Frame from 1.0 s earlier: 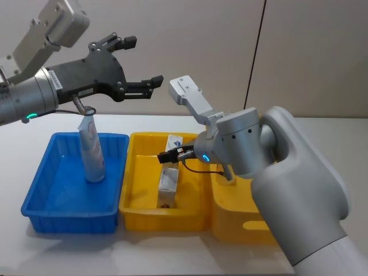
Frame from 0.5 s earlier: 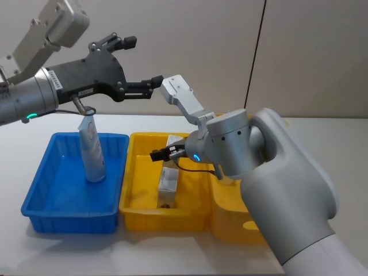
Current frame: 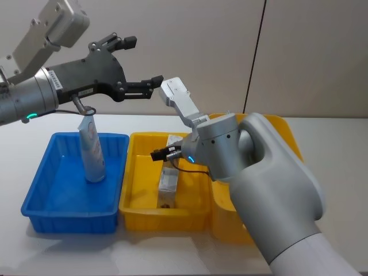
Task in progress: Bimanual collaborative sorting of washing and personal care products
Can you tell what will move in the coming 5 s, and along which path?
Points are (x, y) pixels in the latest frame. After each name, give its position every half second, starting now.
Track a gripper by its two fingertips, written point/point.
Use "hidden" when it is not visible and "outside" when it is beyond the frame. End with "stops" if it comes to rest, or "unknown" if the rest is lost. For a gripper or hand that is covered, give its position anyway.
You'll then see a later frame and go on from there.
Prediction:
white patterned carton: (172, 158) (172, 158) (172, 158) (172, 157) (172, 156) (172, 151) (174, 140) (182, 120) (198, 101) (218, 84) (250, 79)
robot's right gripper: (156, 153)/(187, 140) (158, 157)/(189, 144) (159, 156)/(189, 143) (166, 153)/(183, 145) (169, 151)/(180, 147) (170, 150)/(180, 145) (173, 134)/(184, 129) (182, 115)/(193, 110) (197, 90)/(207, 85) (225, 77)/(234, 72) (257, 70)/(266, 65)

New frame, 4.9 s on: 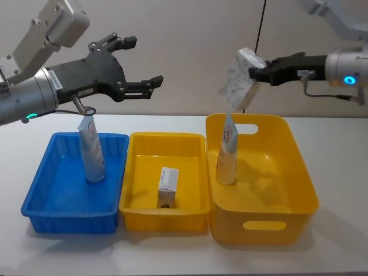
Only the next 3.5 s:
white patterned carton: (244, 79) (273, 79) (286, 105) (290, 126) (272, 185) (269, 190) stops
robot's left gripper: (135, 40)/(159, 79) (135, 40)/(160, 79) (135, 40)/(160, 79) (135, 40)/(160, 79) (135, 40)/(160, 79) (135, 40)/(160, 79) (135, 40)/(160, 79) (132, 49)/(158, 85)
robot's right gripper: (251, 72)/(260, 66) (281, 73)/(291, 67) (293, 99)/(304, 93) (293, 113)/(307, 105) (285, 121)/(316, 105) (281, 119)/(314, 102) (262, 107)/(294, 91) (255, 106)/(287, 90)

